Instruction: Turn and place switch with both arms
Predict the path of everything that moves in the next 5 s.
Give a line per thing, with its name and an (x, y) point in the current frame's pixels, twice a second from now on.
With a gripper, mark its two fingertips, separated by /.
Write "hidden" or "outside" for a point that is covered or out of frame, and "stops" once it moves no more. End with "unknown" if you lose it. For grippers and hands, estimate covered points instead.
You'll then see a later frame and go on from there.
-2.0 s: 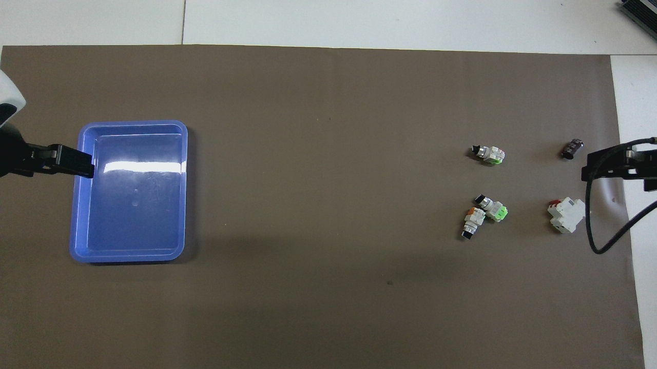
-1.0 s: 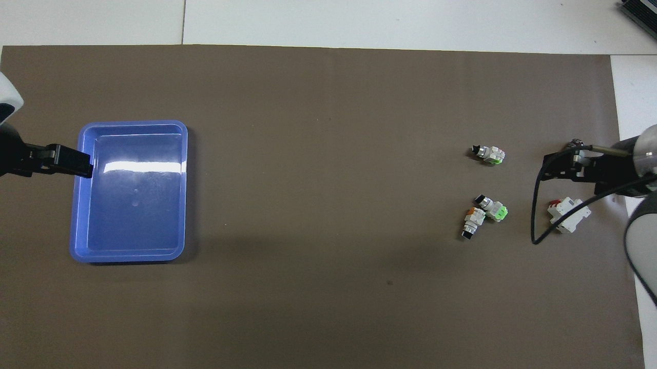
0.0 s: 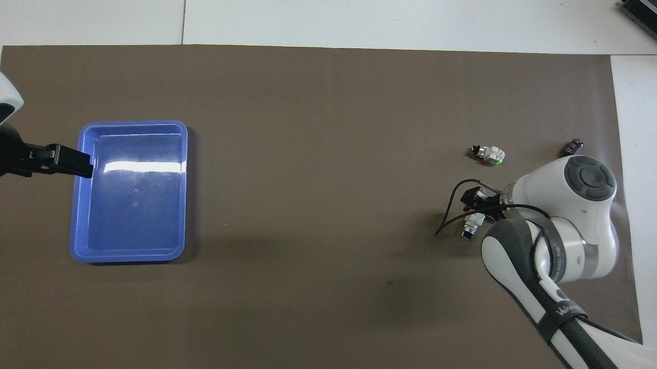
white and orange switch with black knob: (472, 222) (472, 222) (472, 223) (459, 219) (407, 196) (344, 169) (284, 158) (251, 162) (243, 171) (239, 177) (239, 177)
robot's left gripper: (87, 171)/(30, 170) (87, 171)/(30, 170) (87, 171)/(30, 170) (87, 171)/(30, 170) (87, 171)/(30, 170) (90, 171)/(33, 170) (109, 171)/(56, 170) (152, 154)/(114, 160) (199, 158)/(175, 164) (208, 161)/(191, 164) (210, 165)/(196, 165)
robot's right gripper: (500, 229)/(467, 207) (494, 236)/(464, 215) (489, 232)/(467, 217) (470, 223)/(461, 213) (414, 200)/(408, 186) (338, 173)/(338, 154) (263, 177)/(265, 158) (246, 177)/(248, 158) (242, 182)/(244, 163) (238, 188)/(239, 169) (238, 189)/(239, 169)

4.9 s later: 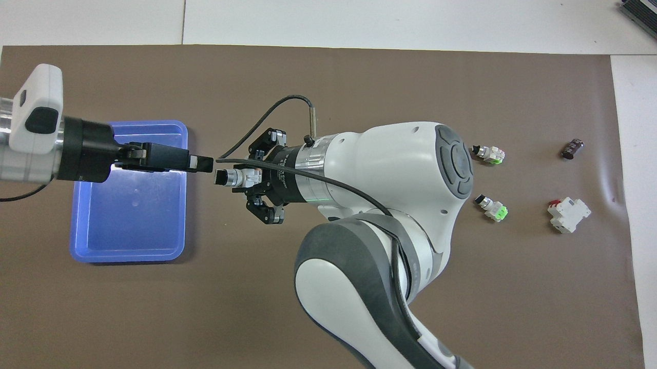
robot's left gripper: (210, 164)/(196, 165) (214, 171)/(201, 170) (224, 177)/(211, 176) (224, 179)/(213, 178) (222, 180)/(216, 179) (222, 181)/(219, 181) (223, 181)/(220, 181) (226, 180)/(223, 182) (231, 175)/(228, 179) (227, 172)/(225, 178) (224, 168)/(223, 175)

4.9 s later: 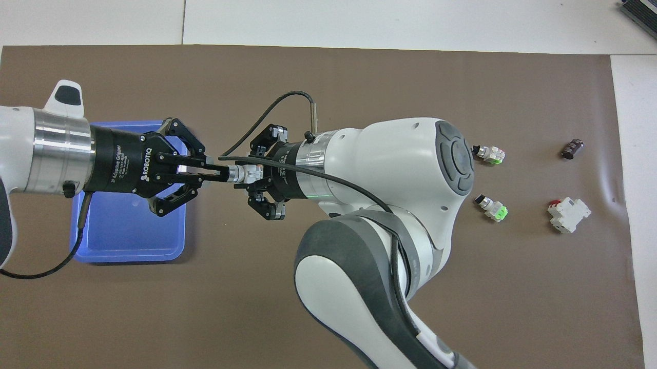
white and orange switch with black knob: (240, 174) (235, 168) (223, 158) (173, 164) (116, 173) (92, 178) (95, 191) (95, 200) (89, 203) stops
robot's left gripper: (224, 168)/(223, 175) (223, 166)/(222, 173) (203, 150)/(203, 157) (164, 152)/(163, 158) (102, 168)/(99, 172) (78, 173)/(74, 176) (84, 187)/(80, 190) (84, 197)/(80, 199) (85, 188)/(60, 197) (93, 157)/(55, 160) (120, 143)/(80, 142)
robot's right gripper: (240, 185)/(241, 165) (239, 183)/(240, 164) (248, 209)/(245, 156) (311, 231)/(282, 182) (426, 181)/(381, 157) (550, 136)/(498, 130) (611, 159)/(555, 155) (627, 176)/(568, 171) (633, 179)/(573, 176) (629, 181)/(569, 179) (633, 194)/(573, 190)

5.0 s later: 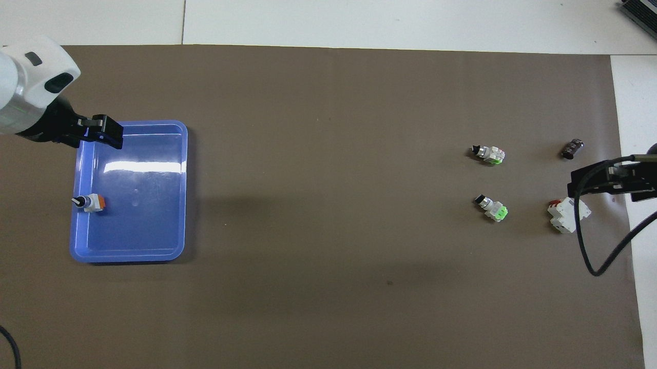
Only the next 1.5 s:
robot's left gripper: (119, 143)/(79, 142) (82, 135)/(23, 132) (70, 138)/(8, 136) (71, 148)/(9, 147)

